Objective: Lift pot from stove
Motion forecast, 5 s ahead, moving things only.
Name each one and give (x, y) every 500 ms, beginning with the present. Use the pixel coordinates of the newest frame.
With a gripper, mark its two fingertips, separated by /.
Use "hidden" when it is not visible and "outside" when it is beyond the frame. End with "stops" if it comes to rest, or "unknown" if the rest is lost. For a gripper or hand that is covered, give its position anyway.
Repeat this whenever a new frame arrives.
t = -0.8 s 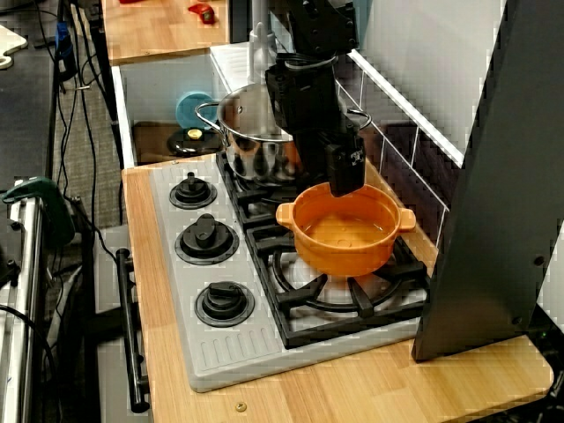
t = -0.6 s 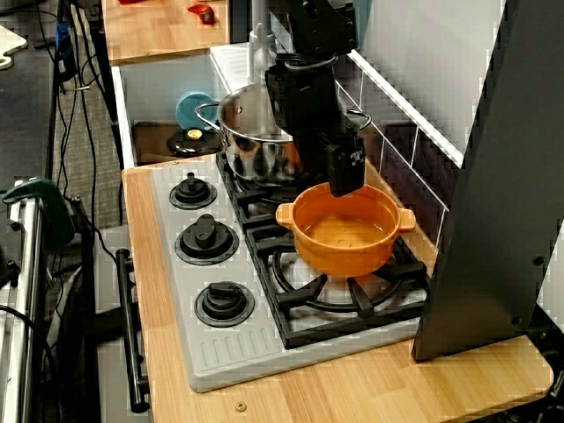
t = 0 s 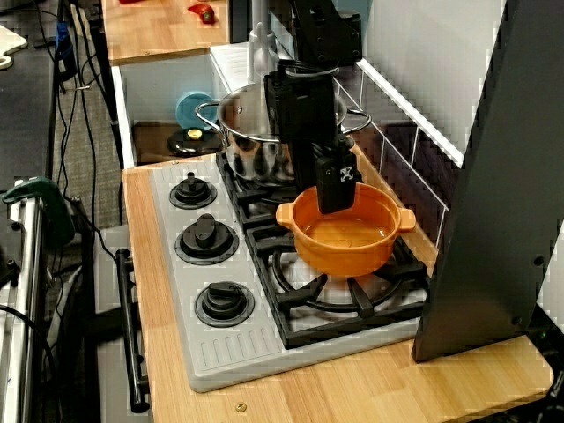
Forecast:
orange two-handled pot: (345, 228) (345, 228) (345, 228) (345, 228) (345, 228) (345, 228) (345, 228) (346, 228) (347, 227) (346, 224) (342, 211)
black robot gripper: (337, 207)/(311, 182) (337, 202)/(312, 178) (337, 176)/(317, 153) (337, 150)/(322, 128) (344, 186)/(328, 159) (341, 255)/(331, 220) (343, 287)/(334, 247) (345, 281)/(338, 248) (347, 274)/(342, 250) (349, 265)/(344, 247) (349, 245)/(343, 229)

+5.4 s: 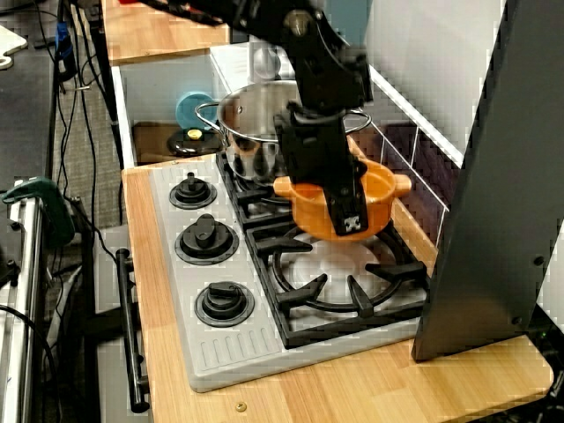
orange two-handled pot: (343, 199) (347, 192) (349, 170) (343, 146) (332, 121) (329, 90) (332, 58) (331, 49) (330, 39) (329, 32) (329, 34)
black robot gripper: (352, 230)/(346, 216) (359, 220)/(353, 206) (361, 197)/(355, 183) (355, 167)/(349, 155) (345, 135)/(339, 126) (342, 96)/(336, 90) (347, 57)/(341, 53) (347, 45)/(341, 42) (347, 34)/(340, 32) (346, 25)/(340, 23) (346, 27)/(340, 26)

